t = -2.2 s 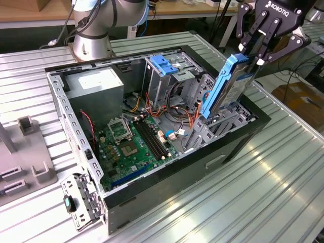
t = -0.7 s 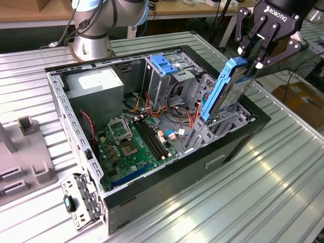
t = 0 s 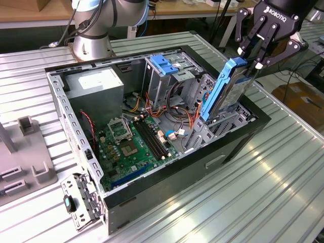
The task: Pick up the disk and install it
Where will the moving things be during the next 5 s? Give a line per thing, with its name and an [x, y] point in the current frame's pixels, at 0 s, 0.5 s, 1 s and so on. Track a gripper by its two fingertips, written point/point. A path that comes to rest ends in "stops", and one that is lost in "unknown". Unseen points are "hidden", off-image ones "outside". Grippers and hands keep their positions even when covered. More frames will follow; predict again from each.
gripper: [240, 67]/[249, 74] [239, 68]/[248, 75] [239, 68]/[248, 76] [239, 68]/[248, 76] [239, 69]/[248, 76] [239, 69]/[248, 76] [239, 69]/[247, 77] [238, 71]/[246, 78] stops

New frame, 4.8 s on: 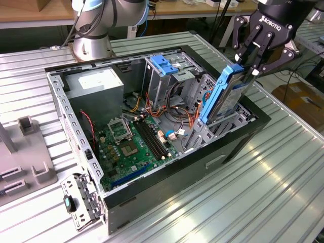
hard disk in blue caddy: [228, 91] [228, 92] [227, 94] [227, 95] [227, 95] [226, 95] [226, 96] [225, 98] [224, 100] [222, 103] [221, 106]
gripper: [237, 72]/[245, 80] [236, 73]/[245, 81] [235, 75]/[244, 82] [235, 76]/[243, 83] [235, 76]/[243, 83] [234, 77]/[243, 84] [234, 78]/[242, 85] [232, 80]/[240, 87] [231, 83]/[239, 90] [228, 87]/[236, 94] [226, 90]/[234, 98]

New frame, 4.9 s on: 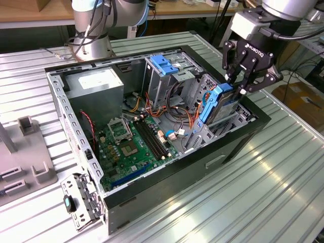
hard disk in blue caddy: [221, 106] [220, 108] [218, 112] [217, 113] [217, 114] [216, 115] [212, 123] [210, 129] stops
gripper: [227, 90]/[234, 97] [225, 93]/[232, 101] [222, 98]/[229, 105] [221, 100]/[228, 107] [221, 101]/[227, 108] [220, 101]/[227, 109] stops

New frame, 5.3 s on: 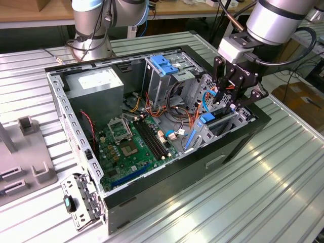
gripper: [218, 101]/[227, 110] [216, 99]/[225, 108] [218, 95]/[228, 104] [220, 93]/[230, 102] [220, 91]/[229, 100] [219, 92]/[228, 101] [219, 93]/[228, 102] [219, 94]/[228, 102] [219, 94]/[228, 103] [219, 94]/[228, 103] [223, 98]/[224, 99]

